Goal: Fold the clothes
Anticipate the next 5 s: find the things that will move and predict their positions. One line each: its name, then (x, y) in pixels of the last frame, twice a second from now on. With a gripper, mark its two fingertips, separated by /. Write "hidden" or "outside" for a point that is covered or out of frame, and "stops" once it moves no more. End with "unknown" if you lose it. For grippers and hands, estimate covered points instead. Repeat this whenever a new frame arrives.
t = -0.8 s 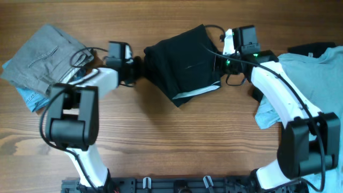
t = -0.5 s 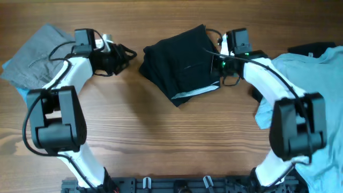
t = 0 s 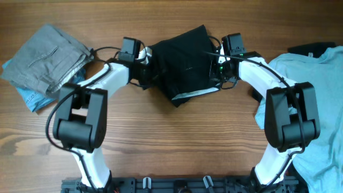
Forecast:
black folded shorts: (185, 65) (190, 63) (129, 32) (100, 31) (78, 37) (57, 43) (50, 48) (47, 53) (48, 57) (48, 61) (46, 61)
grey folded shorts: (47, 61) (47, 61) (47, 61) (47, 62) (47, 63) (47, 64) (46, 65) (45, 66) (45, 68) (44, 71) (44, 71)
robot's left gripper: (158, 82)/(174, 70) (177, 73)/(178, 73) (131, 29)/(131, 28) (37, 31)/(37, 30) (67, 3)/(67, 2) (46, 42)/(46, 41) (32, 61)/(31, 59) outside (37, 58)/(40, 55) (34, 93)/(39, 83) (51, 42)/(87, 42)
robot's right gripper: (211, 75)/(213, 76) (213, 76)/(213, 76) (236, 56)/(237, 56) (236, 54)/(236, 54) (236, 56)/(236, 56) (234, 60)/(235, 60) (234, 58)/(235, 59) (233, 59)/(236, 61) (233, 60)/(236, 62) (235, 66)/(239, 68) (257, 75)/(290, 70)

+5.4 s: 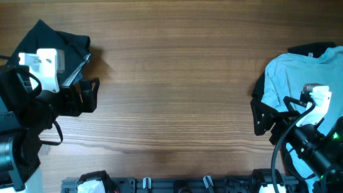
robot's left gripper: (62, 78)/(98, 80) (62, 79)/(98, 80) (62, 79)/(98, 80) (62, 79)/(98, 80) (63, 81)/(102, 88) (95, 88)/(127, 104) (113, 98)/(140, 115) (120, 102)/(144, 119) stops
robot's right gripper: (252, 100)/(284, 98) (259, 96)/(297, 89) (235, 106)/(263, 99) (236, 103)/(265, 95) stops

